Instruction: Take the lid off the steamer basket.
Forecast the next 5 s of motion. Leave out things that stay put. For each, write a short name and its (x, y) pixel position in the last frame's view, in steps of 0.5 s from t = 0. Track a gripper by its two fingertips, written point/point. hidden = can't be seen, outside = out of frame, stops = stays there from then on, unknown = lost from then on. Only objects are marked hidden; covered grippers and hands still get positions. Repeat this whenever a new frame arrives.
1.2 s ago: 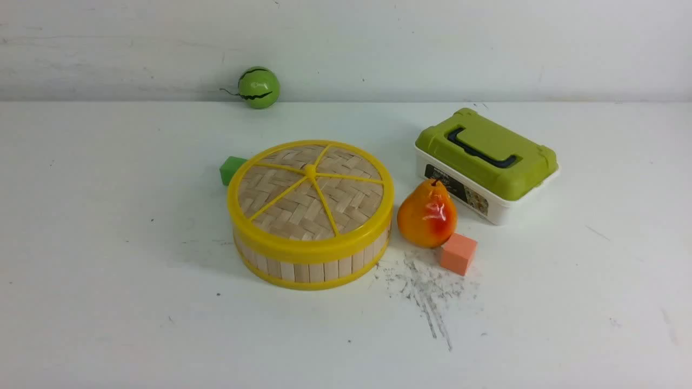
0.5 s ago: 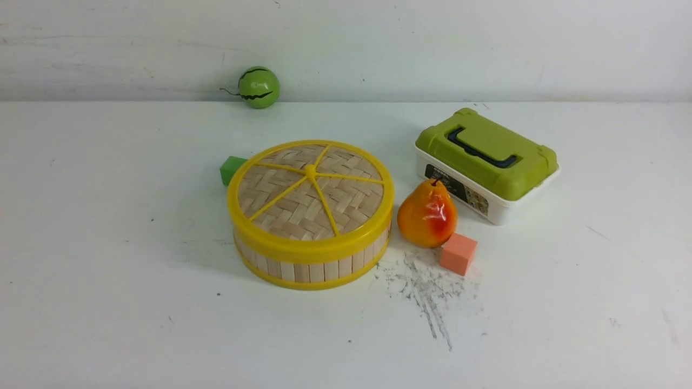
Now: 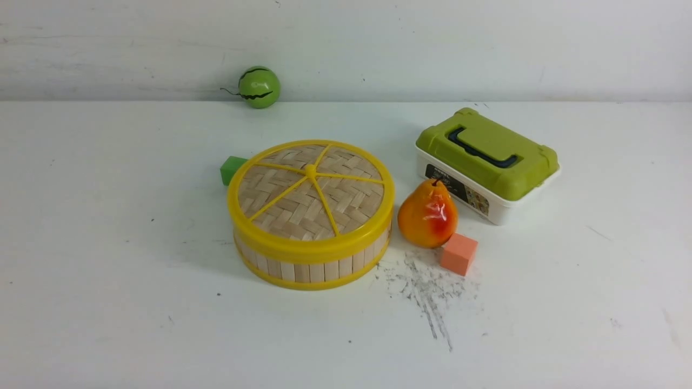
yellow-rimmed woven steamer lid: (310, 197) (310, 197) (310, 197) (310, 197) (310, 197) (310, 197) (310, 197) (310, 197) (310, 192) (295, 160) (173, 173)
robot's left gripper: outside outside outside outside (89, 273)/(89, 273) (293, 244)/(293, 244) (299, 139)/(305, 139) (297, 157)/(323, 164) (312, 165)/(320, 168) (300, 120)/(310, 122) (101, 97)/(113, 97)

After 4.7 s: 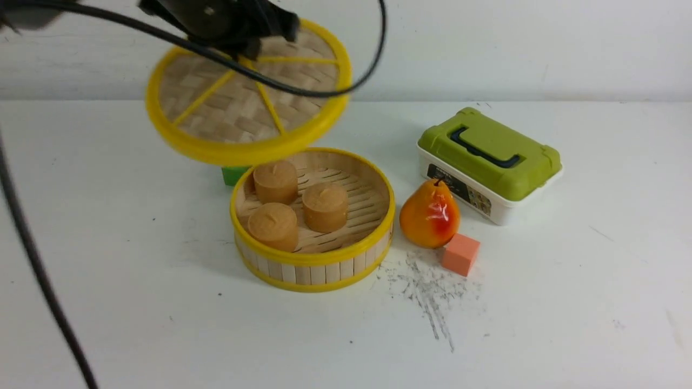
yellow-rimmed woven steamer lid: (249, 91) (122, 228) (142, 254) stops
robot's left gripper: (232, 43)/(243, 45) (113, 192)/(123, 191) (123, 212)/(147, 210) outside outside outside outside outside outside stops

